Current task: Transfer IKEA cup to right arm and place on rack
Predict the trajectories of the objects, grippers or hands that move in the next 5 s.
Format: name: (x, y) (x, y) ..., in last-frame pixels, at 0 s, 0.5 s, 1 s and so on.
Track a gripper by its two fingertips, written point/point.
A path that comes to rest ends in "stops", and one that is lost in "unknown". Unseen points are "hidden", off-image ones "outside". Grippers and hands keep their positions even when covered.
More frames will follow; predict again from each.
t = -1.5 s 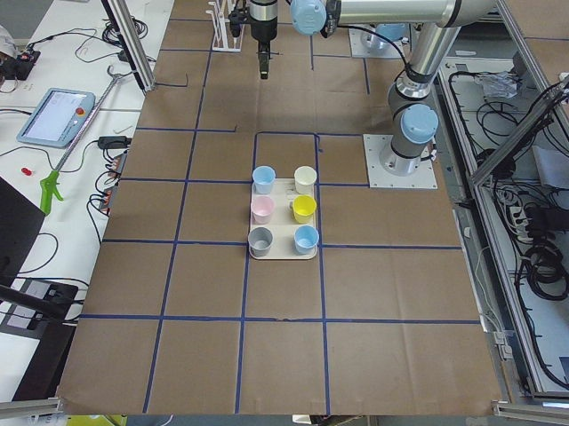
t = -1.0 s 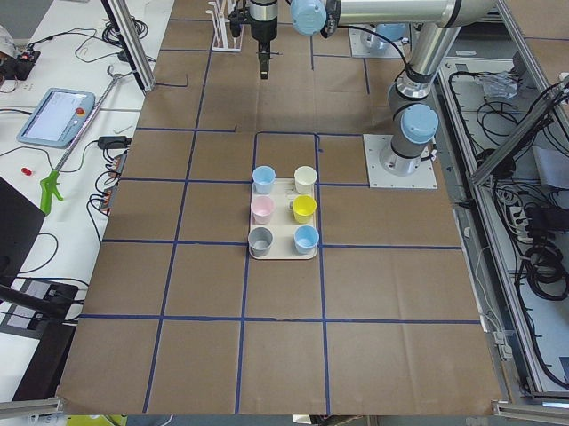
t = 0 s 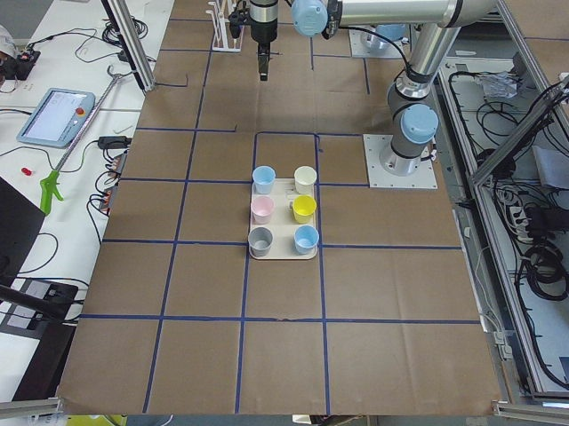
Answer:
light blue cup: (264, 179) (264, 179) (264, 179) (264, 179) (264, 179) (264, 179) (264, 179) (264, 180) (263, 180) (248, 155) (232, 128)
robot's left gripper: (264, 81)/(265, 63) (259, 104)/(262, 85) (261, 135)/(263, 114) (258, 153)/(261, 132) (257, 168)/(258, 148) (261, 176)/(261, 156) (262, 177)/(262, 159) (263, 175)/(263, 167) (264, 170)/(264, 170) (260, 152)/(260, 151) (239, 122)/(239, 121)
robot's right gripper: outside outside outside outside outside outside outside outside outside outside/(260, 0) outside

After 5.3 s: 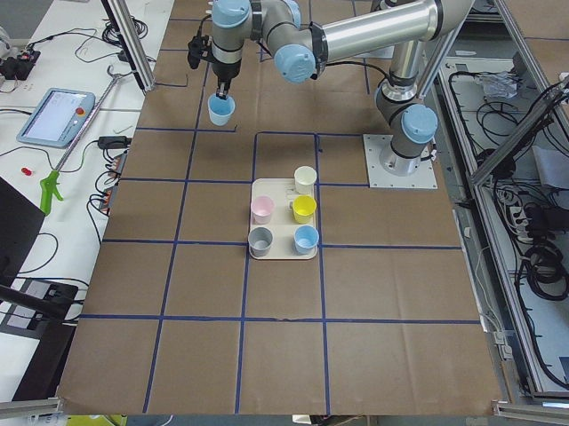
light blue cup: (220, 110) (221, 82) (222, 53) (231, 39) (244, 34) (251, 32) (251, 32) (251, 32) (251, 33) stops
robot's left gripper: (223, 98)/(224, 98) (198, 61)/(198, 60) (218, 43)/(219, 43) (249, 35)/(250, 35) (260, 31)/(260, 31) (261, 30)/(262, 30) (261, 30)/(262, 30) (261, 30)/(262, 30) (261, 30)/(262, 30) (265, 32)/(266, 32) (265, 33)/(266, 32)
robot's right gripper: outside outside outside outside/(263, 3) outside/(261, 15) (254, 8)/(267, 27) (255, 14)/(268, 31) (247, 13)/(261, 31) (239, 18)/(254, 35) (239, 21)/(254, 38) (240, 26)/(256, 42)

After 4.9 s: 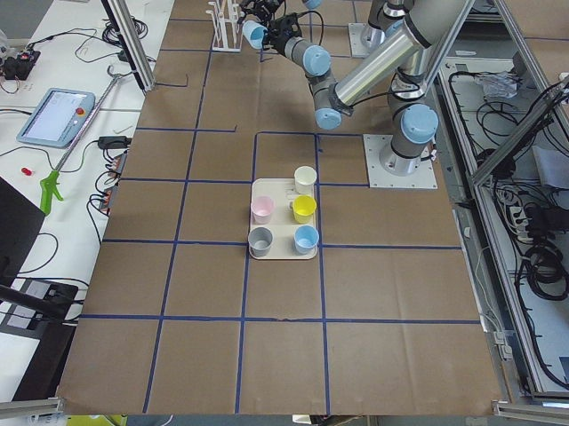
light blue cup: (255, 35) (255, 35) (255, 35) (255, 34) (245, 24) (234, 14) (224, 5) (218, 1) hidden hidden hidden
robot's left gripper: (265, 33)/(266, 32) (265, 33)/(266, 32) (265, 33)/(265, 32) (258, 31)/(265, 28) (251, 33)/(268, 24) (240, 48)/(259, 34) (223, 69)/(237, 51) (209, 77)/(215, 56) (238, 73)/(237, 54) (263, 80)/(261, 61) (295, 111)/(294, 90)
robot's right gripper: (240, 25)/(255, 42) (242, 27)/(257, 43) (243, 30)/(256, 44) (244, 32)/(254, 44) (243, 32)/(254, 43) (228, 14)/(238, 27) outside/(221, 4) outside outside outside (203, 1)/outside

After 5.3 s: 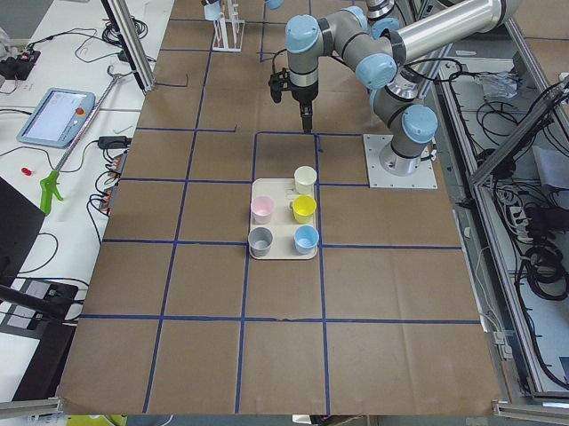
cream cup: (305, 179) (305, 179) (305, 179) (305, 180) (304, 181) (304, 183) (290, 166) (270, 147) (225, 110) (212, 75) (216, 44)
robot's left gripper: (307, 132)/(305, 110) (305, 154)/(303, 134) (304, 168)/(303, 149) (306, 178)/(305, 158) (306, 182)/(305, 164) (304, 177)/(304, 173) (294, 162)/(294, 162) (270, 135)/(270, 135) (227, 101)/(227, 100) (201, 51)/(201, 51) (215, 27)/(216, 27)
robot's right gripper: (204, 3)/outside (204, 3)/outside outside outside outside outside outside outside/(251, 1) outside/(252, 4) outside/(252, 5) outside/(252, 8)

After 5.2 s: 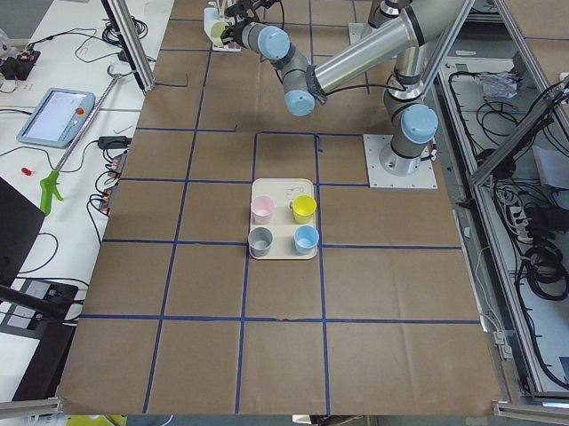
cream cup: (217, 32) (235, 27) (241, 27) stops
robot's left gripper: (227, 28)/(228, 28) (246, 26)/(246, 25) (253, 25)/(254, 25) (254, 25)/(254, 25) (254, 25)/(254, 25) (254, 25)/(254, 25) (254, 25)/(254, 25) (254, 25)/(254, 25) (254, 25)/(254, 24) (253, 25)/(255, 24) (249, 26)/(258, 22)
robot's right gripper: outside/(253, 10) outside/(256, 15) (246, 3)/(259, 21) (246, 10)/(260, 27) (239, 13)/(253, 29) (233, 15)/(247, 31) (231, 17)/(246, 33) (232, 20)/(247, 35) stops

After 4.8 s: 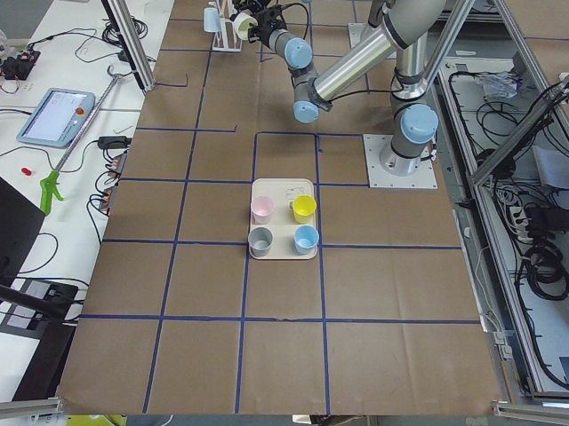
cream cup: (244, 26) (245, 25) (240, 20) (230, 10) hidden hidden hidden hidden hidden hidden (214, 1)
robot's left gripper: (252, 25)/(255, 23) (244, 31)/(263, 21) (243, 48)/(262, 36) (216, 65)/(230, 46) (198, 64)/(203, 43) (236, 75)/(236, 56) (265, 76)/(264, 58) (271, 77)/(271, 59) stops
robot's right gripper: (233, 22)/(243, 34) (233, 22)/(243, 34) (231, 20)/(241, 31) (218, 3)/(227, 13) outside outside outside outside outside outside outside

